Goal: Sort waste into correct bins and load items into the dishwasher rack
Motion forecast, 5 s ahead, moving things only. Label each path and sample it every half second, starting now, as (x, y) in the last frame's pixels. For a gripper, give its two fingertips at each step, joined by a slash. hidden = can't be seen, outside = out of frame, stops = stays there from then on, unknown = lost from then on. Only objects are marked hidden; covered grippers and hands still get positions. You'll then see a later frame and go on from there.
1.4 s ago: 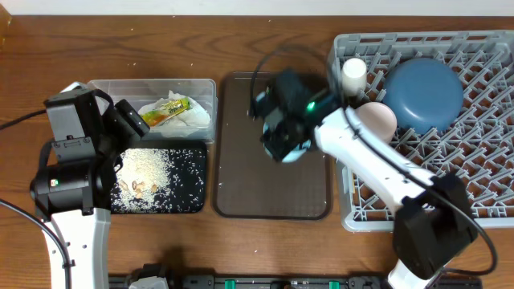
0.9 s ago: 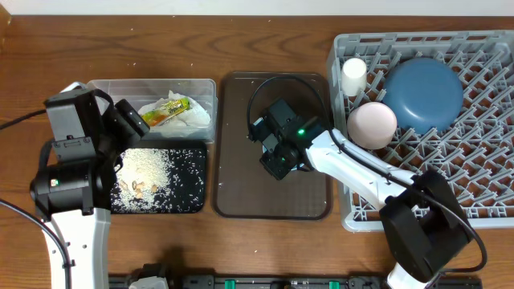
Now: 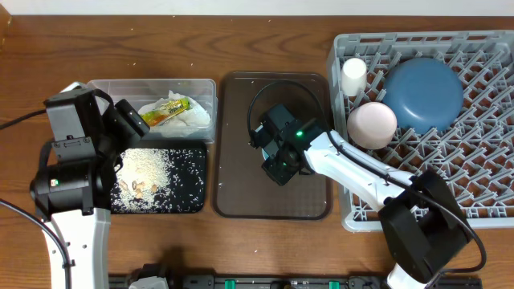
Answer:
light blue bowl: (286, 149) (286, 149) (285, 148) (316, 155) (355, 170) (347, 176) (356, 174) (365, 172) (374, 168) (380, 169) (377, 183)
robot's right gripper: (274, 172)/(277, 169) (276, 172)/(279, 170) (276, 171)/(276, 171) (312, 145)/(312, 145) (352, 176)/(352, 176) (349, 179)/(349, 179) (362, 177)/(362, 177) (365, 169)/(365, 169) (371, 168)/(371, 168) (401, 174)/(402, 175) (443, 159)/(456, 178)

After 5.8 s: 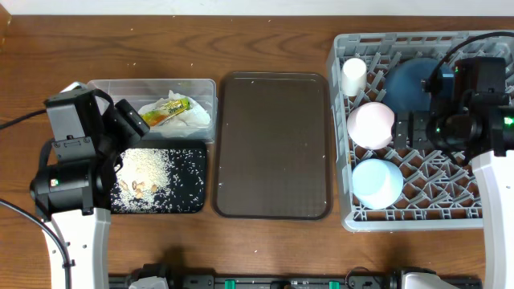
robot's left gripper: (97, 136)/(131, 112) (97, 136)/(131, 112) (97, 136)/(131, 112) (97, 136)/(131, 112) (97, 136)/(131, 112) (97, 136)/(131, 112) (97, 136)/(131, 112) (97, 136)/(131, 112) (103, 149)/(138, 126) (131, 198)/(164, 181) (135, 160)/(164, 153)
robot's right gripper: (394, 131)/(441, 132) (396, 131)/(444, 132) (405, 124)/(458, 126) (452, 166)/outside (409, 158)/(467, 151) (384, 156)/(433, 151) (373, 166)/(417, 161) stops

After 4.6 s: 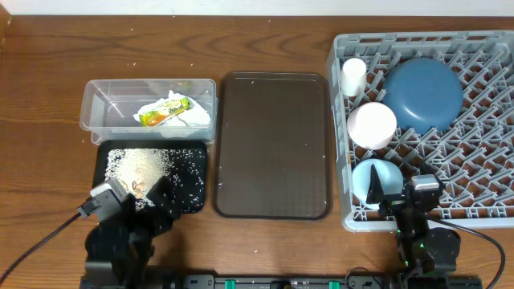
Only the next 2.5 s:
robot's left gripper: (133, 192)/(165, 177) (135, 157)/(164, 151) (142, 165)/(172, 157) (141, 165)/(178, 162) stops

